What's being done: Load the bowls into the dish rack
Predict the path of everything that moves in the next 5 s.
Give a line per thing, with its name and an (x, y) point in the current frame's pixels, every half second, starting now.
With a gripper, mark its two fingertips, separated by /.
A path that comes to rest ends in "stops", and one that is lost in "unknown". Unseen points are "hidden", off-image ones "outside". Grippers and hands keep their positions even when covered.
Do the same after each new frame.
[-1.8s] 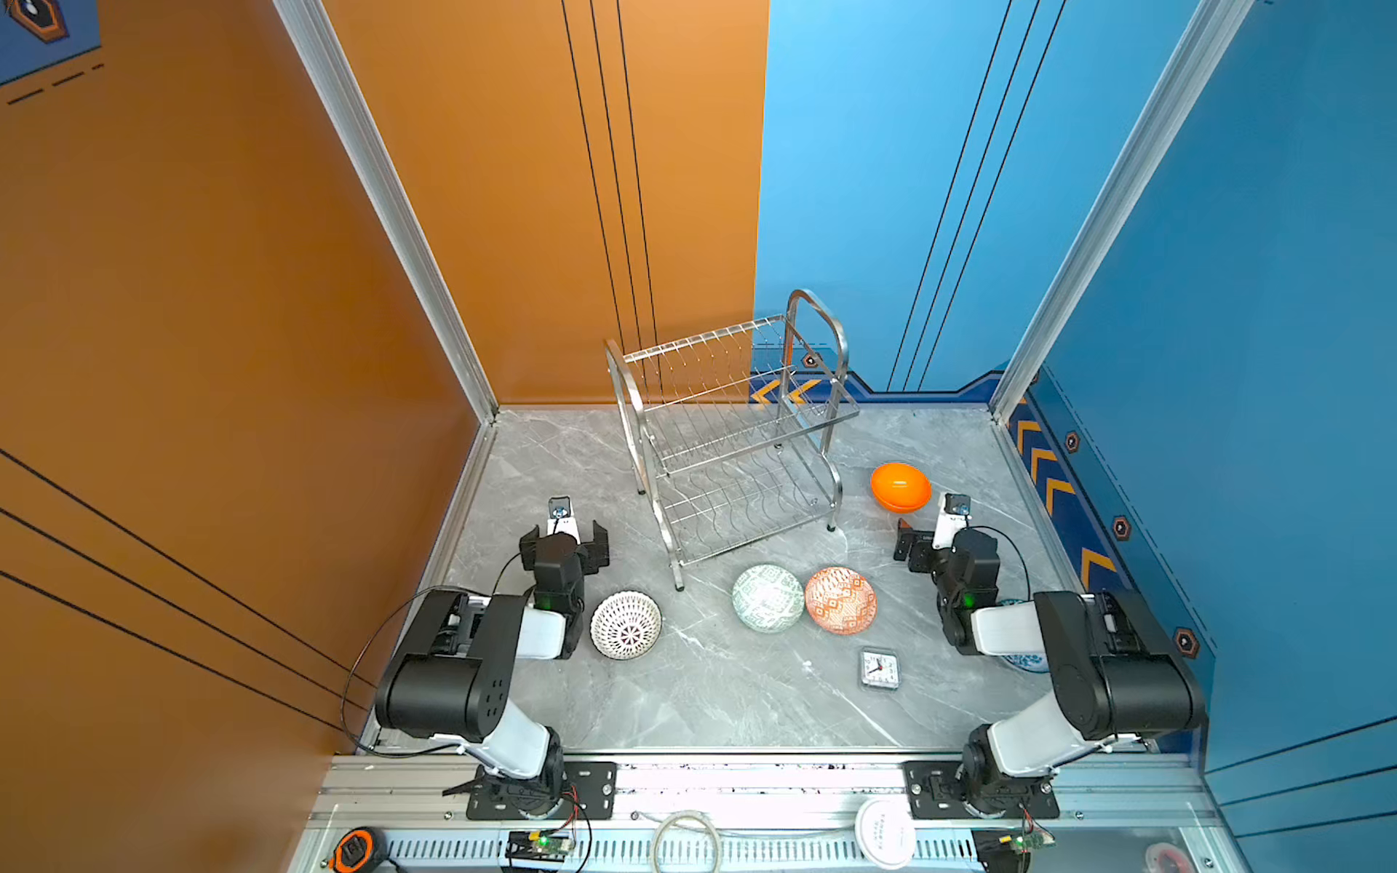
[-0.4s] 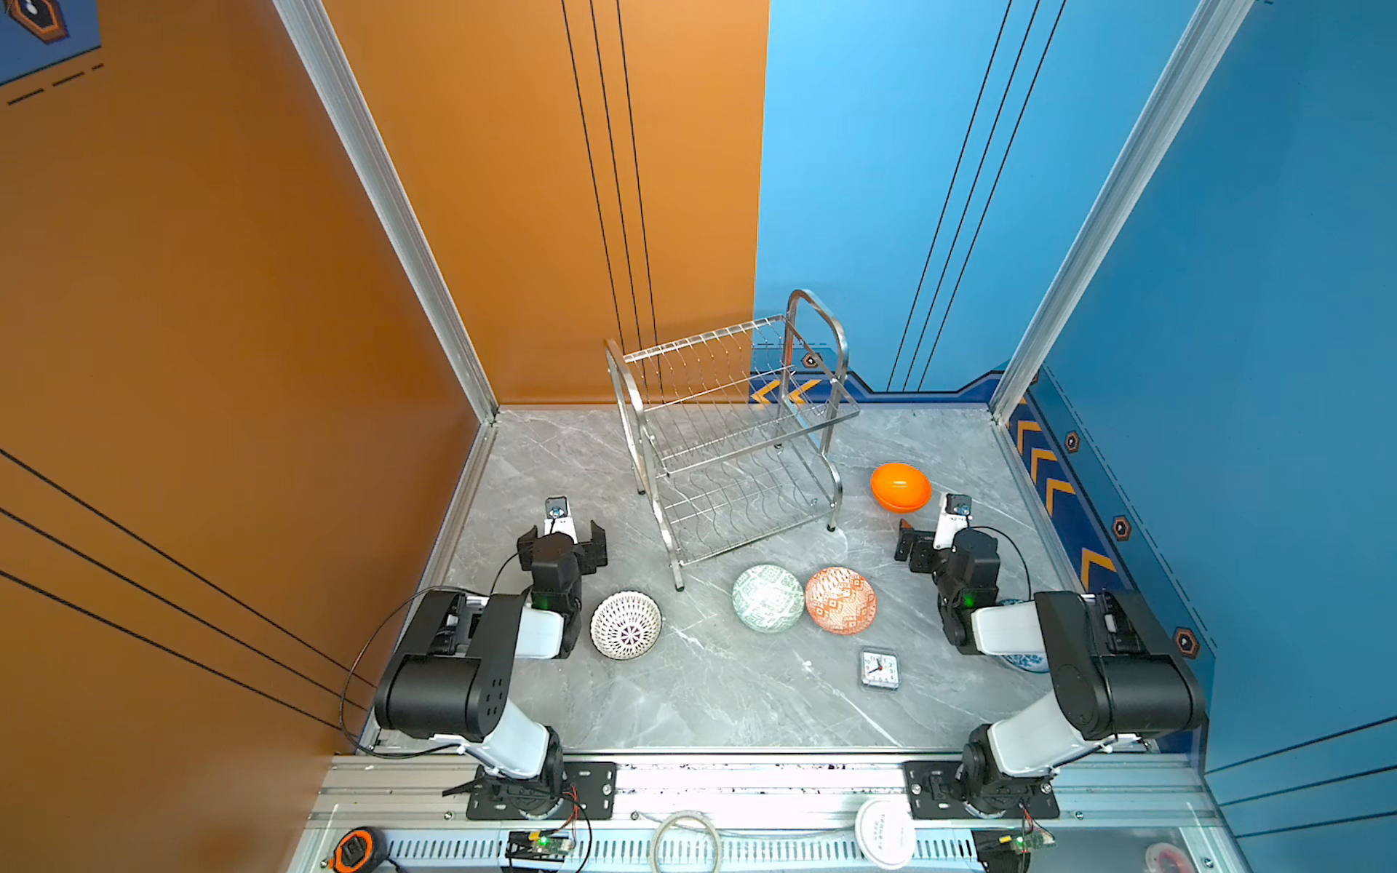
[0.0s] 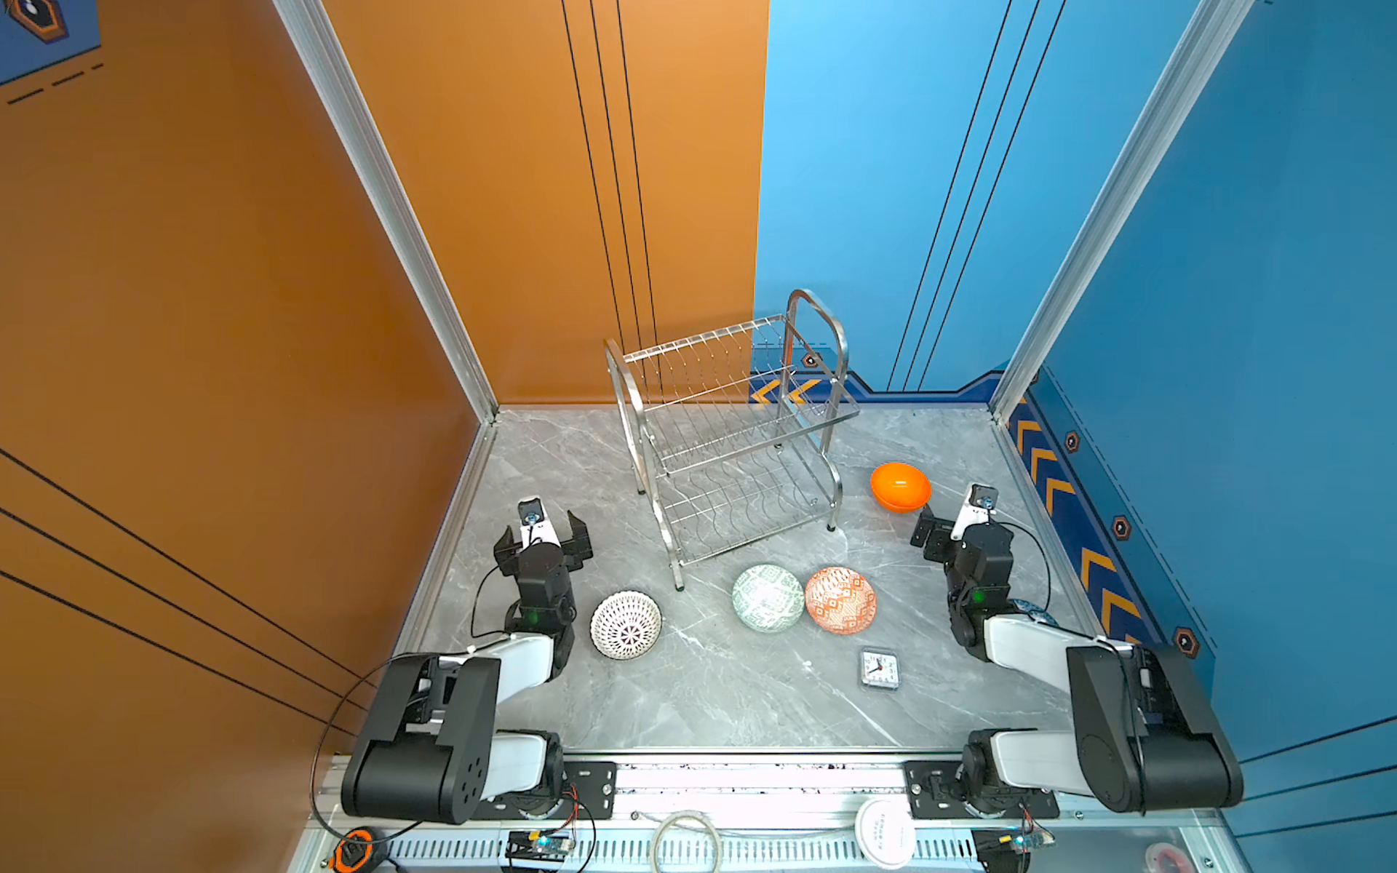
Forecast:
metal wire dish rack: (731, 434) (731, 434) (731, 434) (731, 434) (729, 430) (726, 425) (718, 413) stops
robot's left gripper: (513, 523)/(568, 510) (530, 529)/(587, 512) (583, 533)/(632, 521) (631, 530)/(680, 524) (644, 520)/(692, 515) (634, 508)/(681, 502) (621, 493)/(668, 483) (625, 489)/(672, 479) (614, 495)/(662, 486) (608, 517)/(654, 504) (598, 540)/(641, 520)
robot's right gripper: (926, 508)/(982, 520) (911, 494)/(963, 510) (836, 515)/(884, 513) (827, 482)/(866, 481) (818, 481)/(846, 480) (821, 479)/(831, 478) (806, 477)/(813, 476) (795, 465)/(801, 464) (799, 466)/(805, 464) (791, 468)/(816, 462) (791, 478)/(840, 469)

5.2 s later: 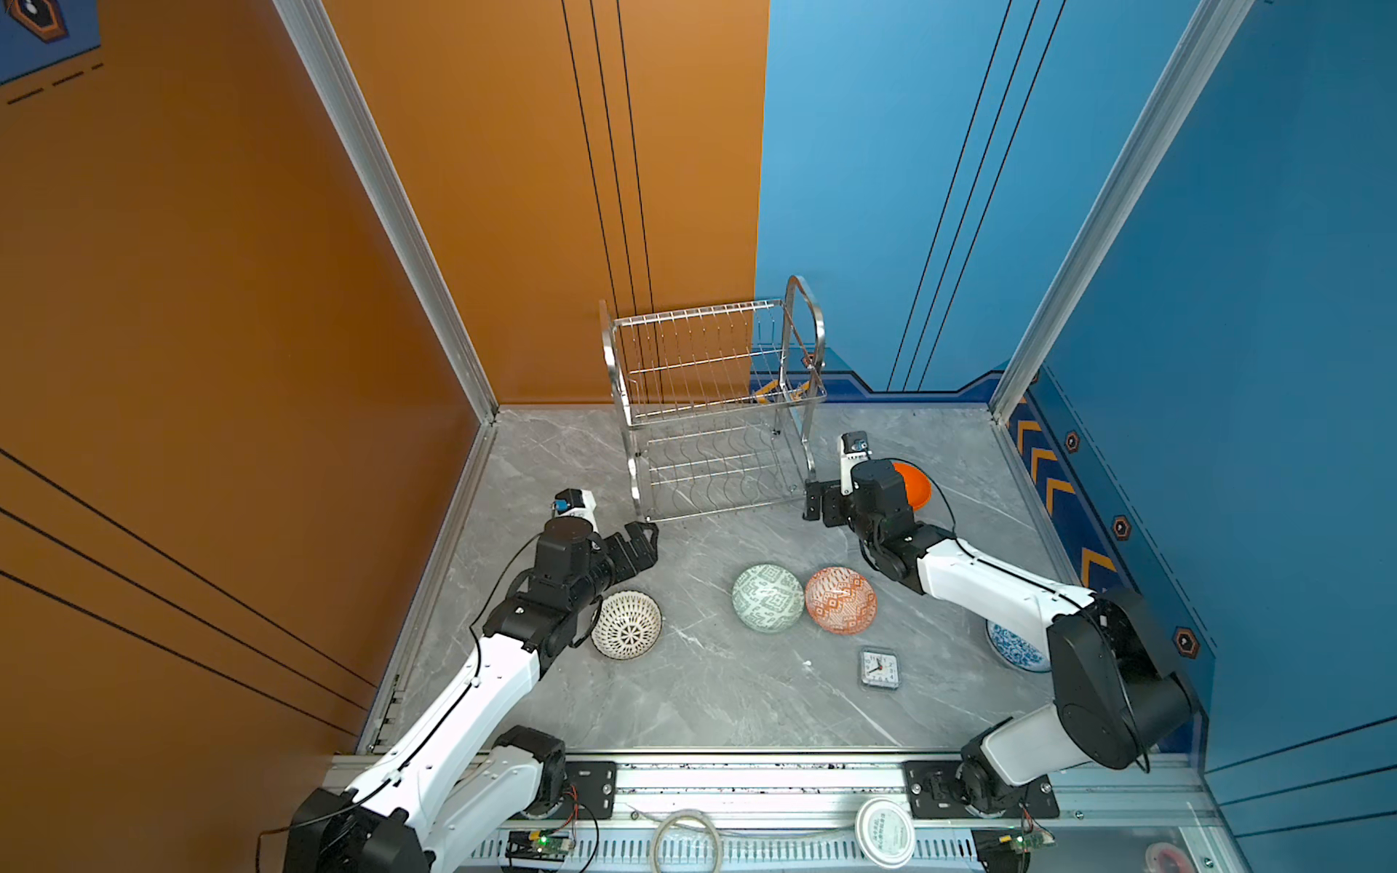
plain orange bowl: (899, 487) (899, 487) hidden hidden (899, 493) (899, 495) (880, 495) (801, 495) (745, 483) (707, 465) (679, 459)
robot's left gripper: (614, 545)/(657, 528) (674, 550)/(720, 546) (682, 544)/(728, 540) (682, 544)/(728, 541) (681, 540)/(727, 537) (676, 536)/(722, 533) (644, 522)/(689, 513) (628, 528)/(671, 516) (621, 534)/(664, 520) (614, 533)/(656, 518) (610, 533)/(652, 516)
robot's right gripper: (809, 483)/(861, 476) (873, 494)/(916, 493) (874, 492)/(902, 489) (872, 497)/(885, 495) (874, 497)/(879, 497) (874, 500)/(875, 500) (858, 491)/(860, 491) (787, 488)/(788, 488) (745, 479)/(746, 479) (712, 458)/(712, 458) (684, 452)/(685, 452)

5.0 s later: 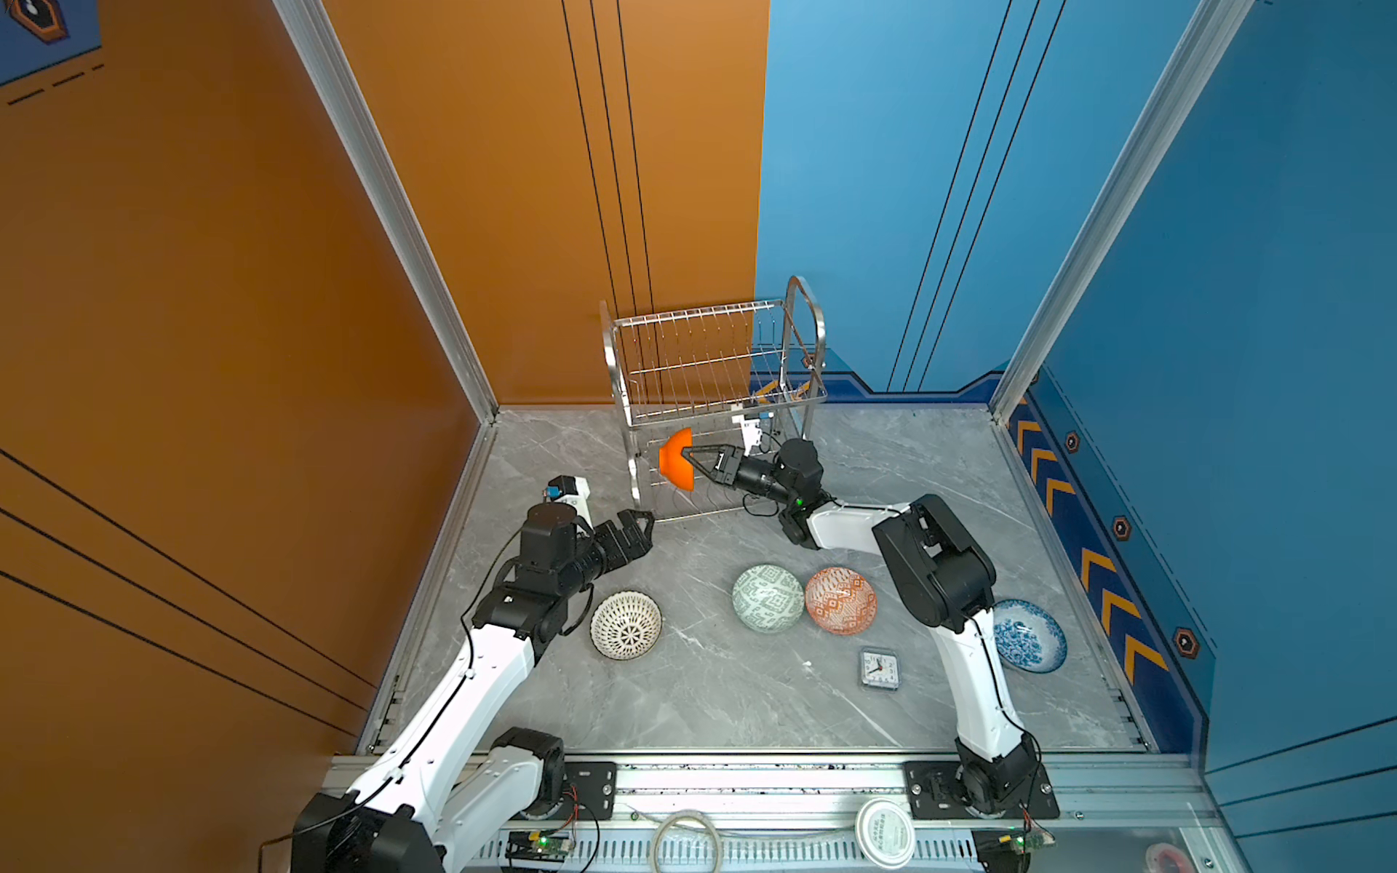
plain orange bowl: (677, 458) (670, 454) (659, 452) (656, 449) (651, 446) (648, 439) (648, 439) (650, 439) (656, 442) stops
robot's right gripper: (684, 451)/(684, 451) (676, 445)/(676, 445) (666, 437)/(667, 437) (662, 430)/(662, 430) (657, 429)/(657, 429) (653, 425)/(654, 426) (653, 425)/(653, 426) (658, 430)/(658, 430) (665, 433)/(666, 433) (664, 436)/(664, 437) (662, 445)/(665, 447)

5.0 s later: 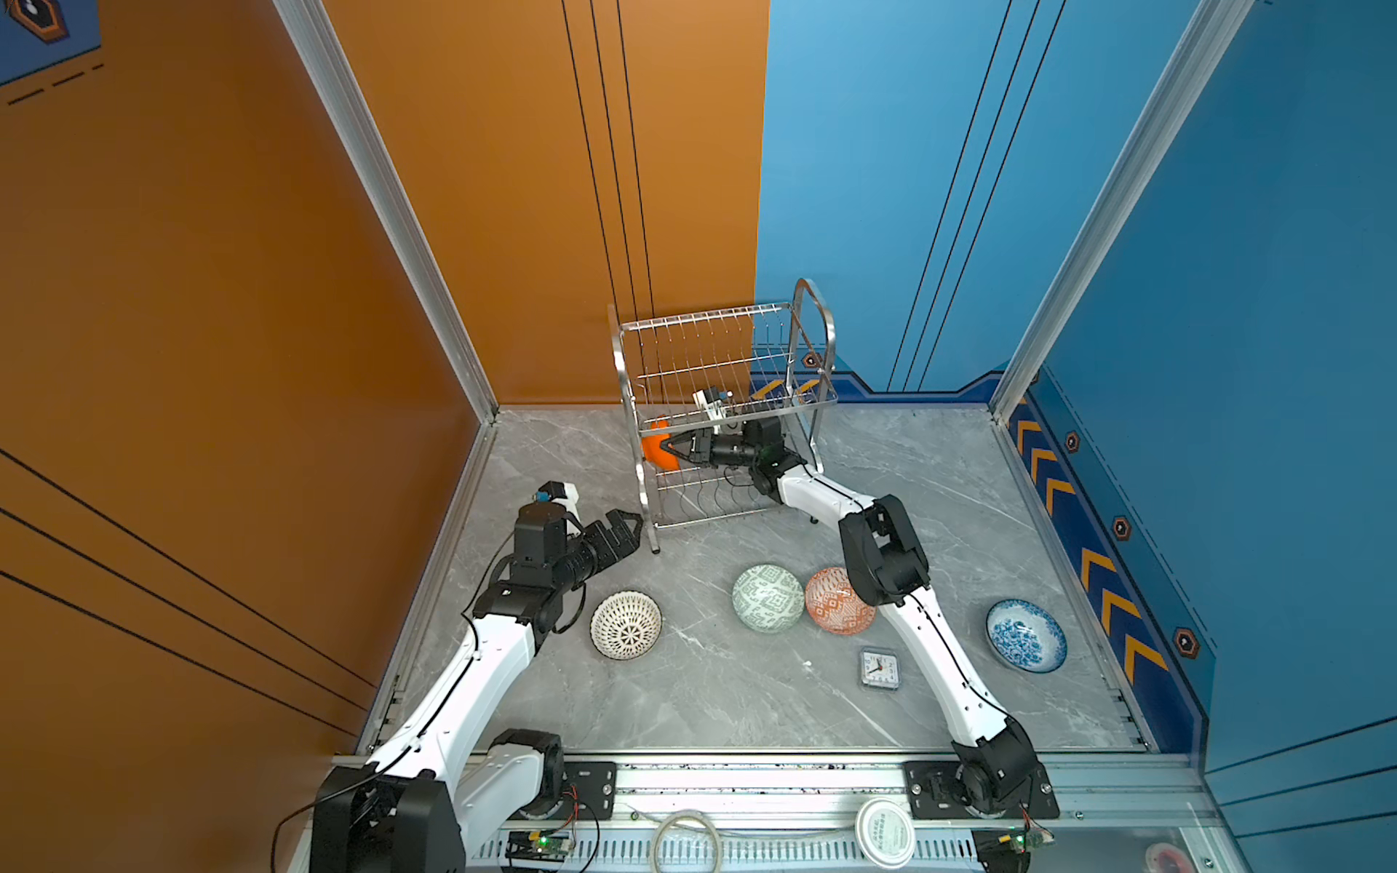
robot's left gripper: (602, 539)/(640, 517) (602, 539)/(640, 517) (602, 539)/(640, 517) (602, 539)/(640, 518) (602, 539)/(640, 518) (605, 539)/(644, 518) (623, 539)/(665, 525) (641, 551)/(687, 543) (677, 549)/(727, 553) (730, 544)/(780, 560) (743, 548)/(792, 567)
robot's right gripper: (662, 444)/(665, 446) (664, 454)/(672, 461) (665, 452)/(680, 461) (676, 463)/(691, 471) (687, 468)/(702, 474) (704, 491)/(722, 493) (737, 516)/(775, 509) (825, 522)/(880, 524) (927, 538)/(983, 567) (981, 579)/(1032, 623) (973, 599)/(1012, 638)

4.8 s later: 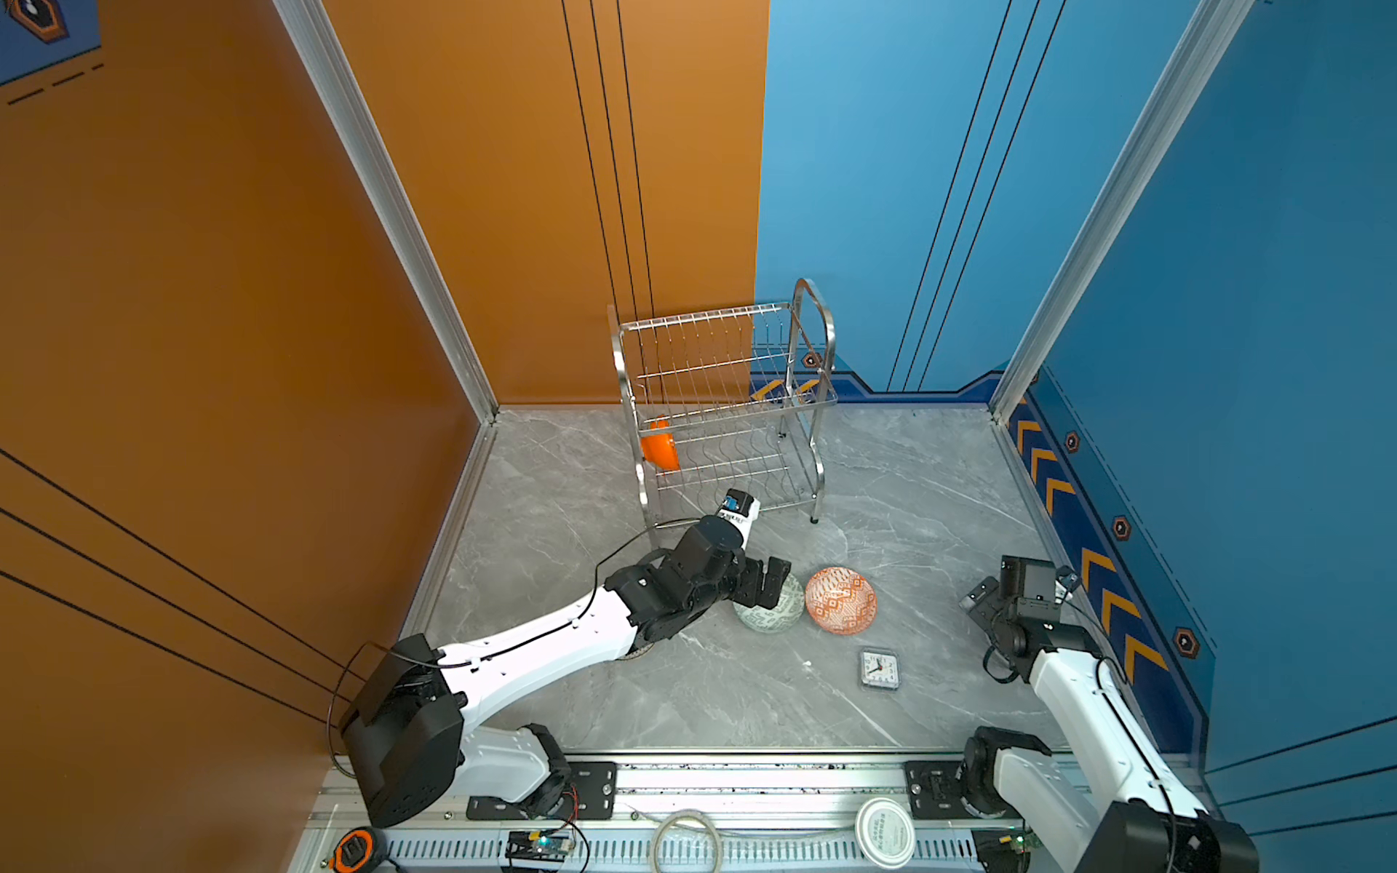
robot's left gripper: (740, 548)/(789, 567) (744, 546)/(793, 566) (741, 541)/(791, 561) (724, 537)/(774, 555) (683, 539)/(733, 548) (671, 546)/(721, 550) (664, 543)/(714, 546) (659, 544)/(709, 546) (671, 547)/(719, 551) (674, 545)/(721, 551) (661, 541)/(708, 545)
robot's right gripper: (981, 599)/(1026, 643) (964, 601)/(991, 627) (951, 599)/(964, 609) (918, 568)/(925, 571) (862, 540)/(865, 540) (852, 545)/(866, 544) (847, 542)/(870, 539) (855, 553)/(868, 550) (860, 548)/(863, 547) (846, 518)/(849, 517) (796, 502)/(797, 501)

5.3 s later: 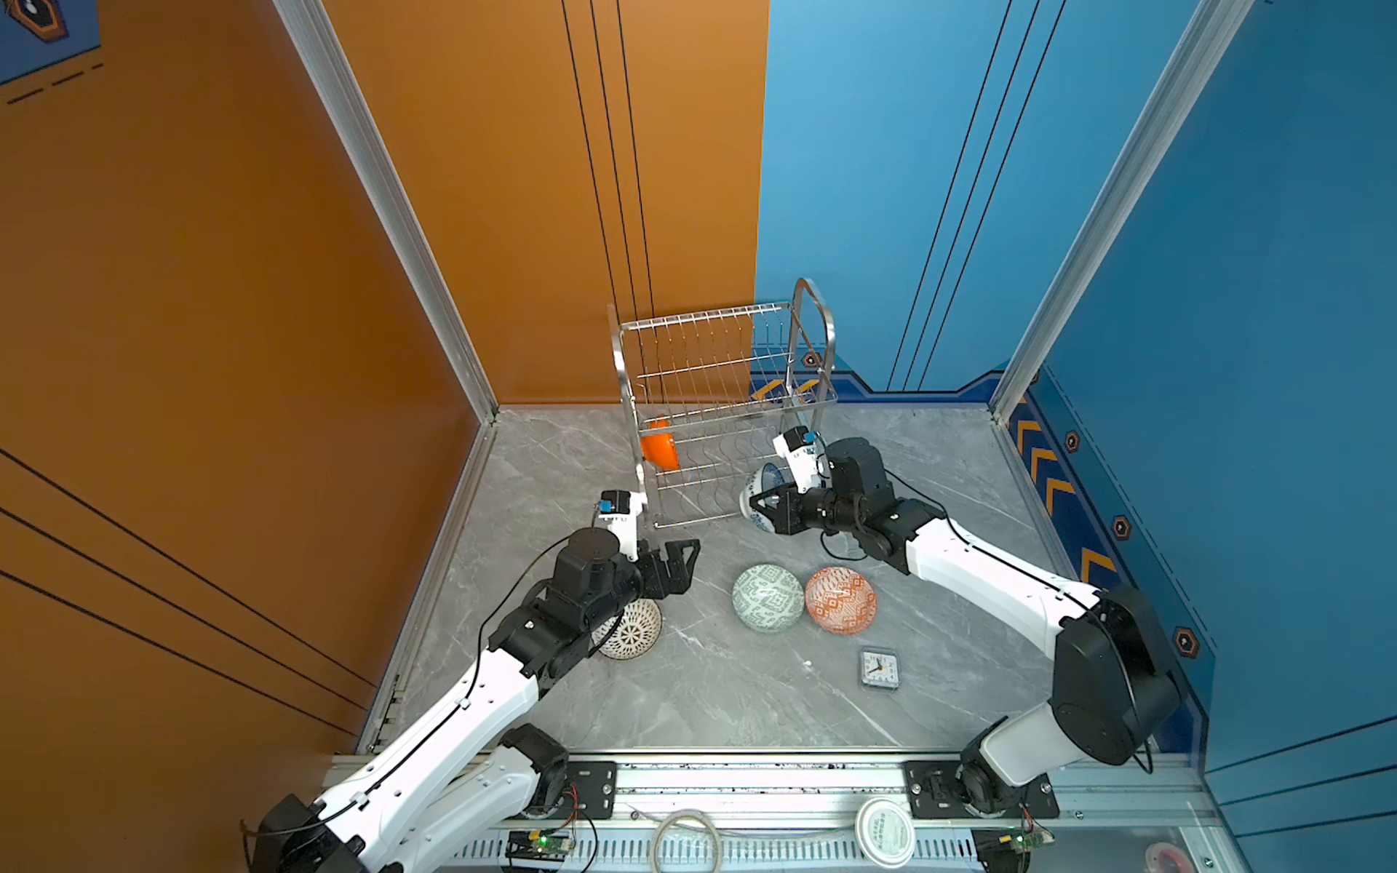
blue and white patterned bowl: (766, 495) (731, 487) (717, 475) (708, 462) (701, 457) (694, 452) stops
robot's left gripper: (651, 544)/(698, 545) (637, 547)/(684, 546) (633, 548)/(680, 546) (630, 548)/(677, 545) (627, 548)/(674, 543) (631, 547)/(677, 539) (633, 532)/(679, 523) (633, 527)/(679, 516) stops
robot's right gripper: (752, 502)/(754, 501) (727, 485)/(728, 484) (719, 469)/(720, 469) (712, 456)/(713, 457) (705, 448)/(705, 449) (700, 441)/(700, 442) (698, 431)/(699, 432) stops

